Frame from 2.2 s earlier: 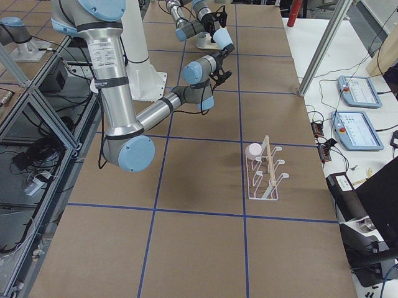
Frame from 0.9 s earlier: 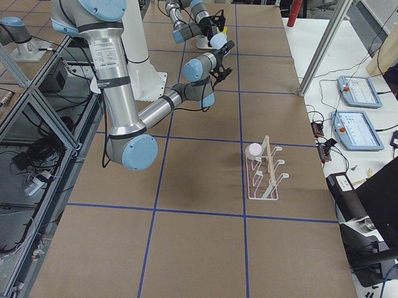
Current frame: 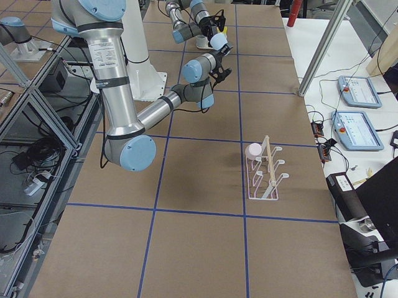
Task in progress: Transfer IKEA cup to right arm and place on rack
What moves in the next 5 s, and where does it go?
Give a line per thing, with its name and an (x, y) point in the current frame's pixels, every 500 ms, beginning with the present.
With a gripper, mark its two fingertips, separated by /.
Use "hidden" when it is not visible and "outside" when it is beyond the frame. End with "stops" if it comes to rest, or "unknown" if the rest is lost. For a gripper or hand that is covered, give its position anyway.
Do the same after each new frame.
light blue cup: (219, 42) (219, 43) (218, 44) (228, 59) (242, 82) (256, 105) (256, 126) (257, 147) (257, 154) stops
robot's left gripper: (219, 48)/(219, 48) (218, 50)/(219, 46) (218, 51)/(220, 38) (219, 51)/(221, 38) stops
robot's right gripper: (232, 46)/(224, 55) (232, 46)/(224, 54) (232, 47)/(224, 55) (236, 54)/(229, 63) (247, 74)/(242, 86) (263, 101)/(261, 115) (267, 129)/(267, 142) (266, 143)/(265, 155) (266, 145)/(264, 158) stops

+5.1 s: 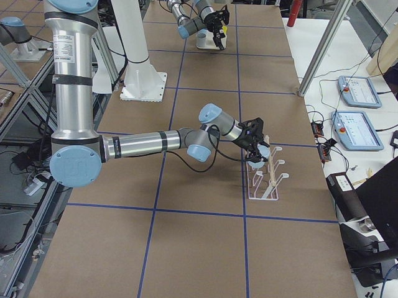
light blue cup: (259, 156) (258, 159) (257, 161) (256, 163) stops
robot's left gripper: (223, 48)/(224, 37) (223, 48)/(224, 37) (223, 48)/(224, 36) (223, 48)/(224, 36) (224, 47)/(225, 36) (232, 41)/(230, 37) (235, 27)/(230, 32) (234, 17)/(228, 22) (232, 14)/(227, 19) (228, 16)/(225, 20) (227, 18)/(224, 22)
robot's right gripper: (268, 148)/(267, 160) (267, 151)/(266, 163) (266, 152)/(265, 165) (265, 150)/(264, 163) (265, 144)/(263, 161) (264, 138)/(263, 156) (256, 129)/(256, 147) (249, 123)/(250, 140) (237, 110)/(239, 128) (232, 109)/(234, 126) (231, 111)/(233, 128)

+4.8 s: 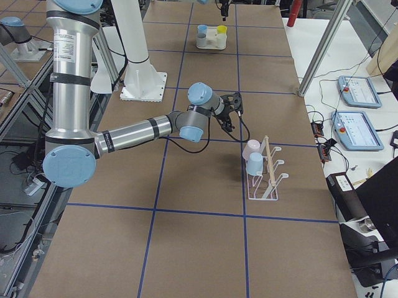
yellow cup: (222, 31) (222, 31) (222, 31) (222, 31) (222, 31) (226, 28) (233, 23) (239, 18) (238, 26) (233, 39) (229, 46)
robot's left gripper: (227, 17)/(225, 21) (225, 21)/(223, 25) (224, 23)/(222, 27) (224, 25)/(221, 29) (224, 29)/(223, 32) (226, 27)/(226, 27) (234, 11)/(234, 11) (243, 11)/(243, 11) (234, 32)/(234, 32) (229, 49)/(229, 49) (230, 49)/(230, 49)
robot's right gripper: (231, 110)/(233, 127) (231, 111)/(233, 129) (231, 111)/(233, 129) (231, 111)/(233, 129) (232, 111)/(233, 129) (232, 111)/(234, 128) (232, 109)/(234, 127) (233, 105)/(233, 123) (229, 97)/(226, 115) (229, 90)/(222, 108) (233, 69)/(224, 86)

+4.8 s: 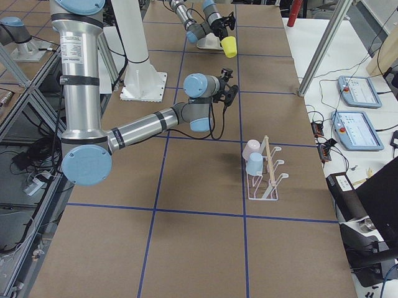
robot's right gripper: (231, 77)/(223, 94) (235, 64)/(226, 81) (237, 57)/(227, 74) (238, 49)/(228, 64) (237, 44)/(227, 59) (235, 42)/(225, 57) (235, 41)/(225, 55) (237, 39)/(226, 53) (236, 39)/(226, 52) (236, 38)/(226, 50) (236, 39)/(228, 49)

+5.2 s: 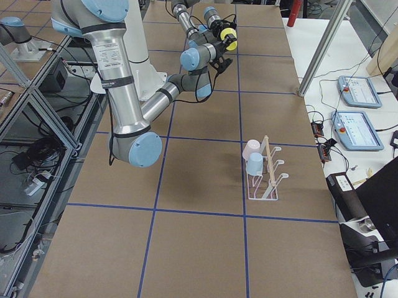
yellow cup: (229, 39) (233, 51) (237, 63) (247, 99) (257, 137) (262, 157) (263, 167) (264, 173) stops
robot's left gripper: (228, 46)/(228, 44) (228, 50)/(232, 37) (240, 54)/(243, 41) (246, 56)/(247, 46) (247, 56)/(248, 47) stops
robot's right gripper: (235, 39)/(228, 48) (236, 39)/(229, 49) (242, 57)/(237, 69) (257, 86)/(254, 99) (264, 125)/(264, 137) (265, 154)/(265, 168) (266, 160)/(266, 174) stops

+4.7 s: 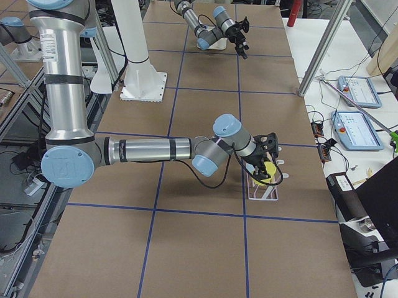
yellow cup: (265, 174) (262, 176) (259, 179) stops
robot's left gripper: (246, 58)/(248, 49) (246, 58)/(248, 50) (246, 58)/(247, 49) (248, 57)/(248, 50) (256, 42)/(252, 44) (256, 16)/(250, 22) (237, 14)/(231, 20) (219, 16)/(214, 20) (212, 19)/(208, 23) (208, 24)/(203, 28) (204, 29)/(202, 31)
robot's right gripper: (268, 163)/(269, 177) (266, 163)/(267, 176) (265, 163)/(265, 177) (264, 159)/(265, 178) (262, 143)/(262, 162) (248, 135)/(248, 154) (242, 133)/(243, 152) (239, 135)/(239, 154) (235, 137)/(236, 156) (234, 138)/(234, 158) (232, 140)/(232, 160)

